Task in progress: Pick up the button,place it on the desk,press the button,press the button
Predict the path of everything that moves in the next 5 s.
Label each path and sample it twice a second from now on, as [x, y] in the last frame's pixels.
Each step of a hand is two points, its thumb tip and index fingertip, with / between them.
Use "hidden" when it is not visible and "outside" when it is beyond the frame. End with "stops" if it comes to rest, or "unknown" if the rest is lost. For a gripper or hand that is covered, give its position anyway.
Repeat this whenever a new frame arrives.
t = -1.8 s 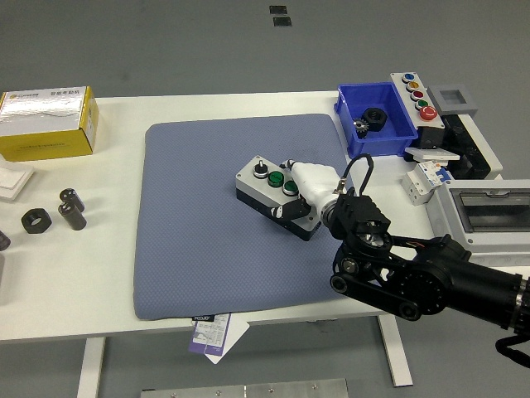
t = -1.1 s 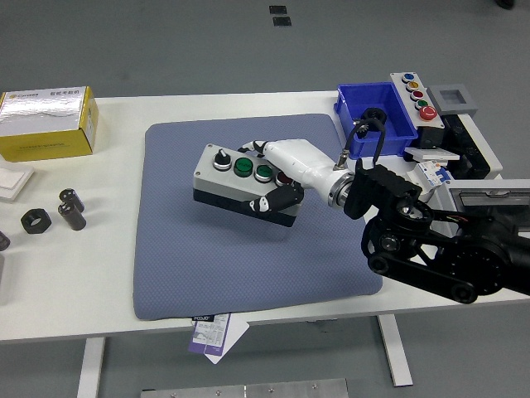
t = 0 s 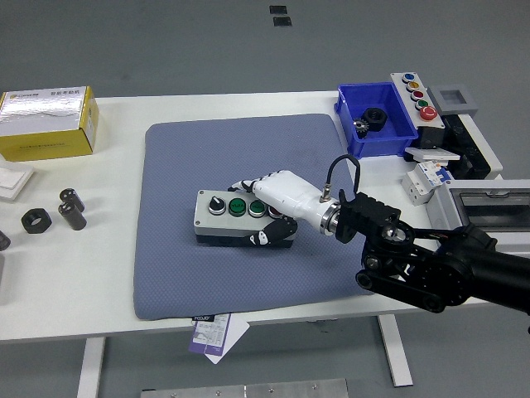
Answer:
grey push-button control box: [245, 218] [250, 221] [254, 222] [257, 223] [258, 223] [258, 223] [258, 223] [258, 223] [261, 224] [260, 226] [258, 228]
right robot hand: [243, 240]/[229, 189] [249, 240]/[235, 193] [257, 238]/[241, 193] [261, 234]/[244, 188] [269, 219]/[254, 167] [315, 194]/[298, 149] [332, 200]/[312, 185] [310, 214]/[292, 202] [305, 220]/[292, 208] [297, 193]/[283, 178] [286, 158]/[271, 140]

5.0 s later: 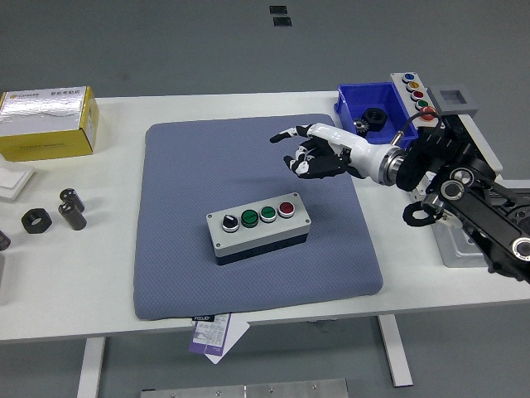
right robot hand: [286, 158]/[271, 140] [346, 144]/[337, 154] [373, 147]/[350, 153] [374, 145]/[348, 152] [375, 145]/[351, 148] [380, 140]/[356, 144] [385, 136]/[359, 142] [390, 133]/[364, 145] [395, 129]/[371, 153] [393, 129]/[375, 155] [390, 129]/[365, 142]

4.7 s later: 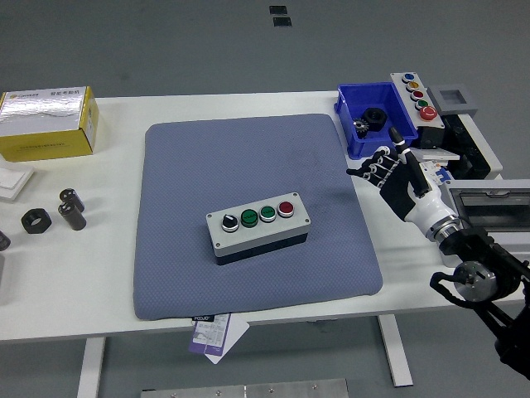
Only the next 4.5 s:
right robot hand: [392, 129]/[374, 154] [388, 129]/[359, 133] [395, 129]/[361, 134] [404, 126]/[366, 133] [416, 121]/[377, 128] [424, 97]/[393, 104] [332, 121]/[327, 91] [259, 193]/[249, 118] [285, 231]/[258, 165] [282, 245]/[254, 182]

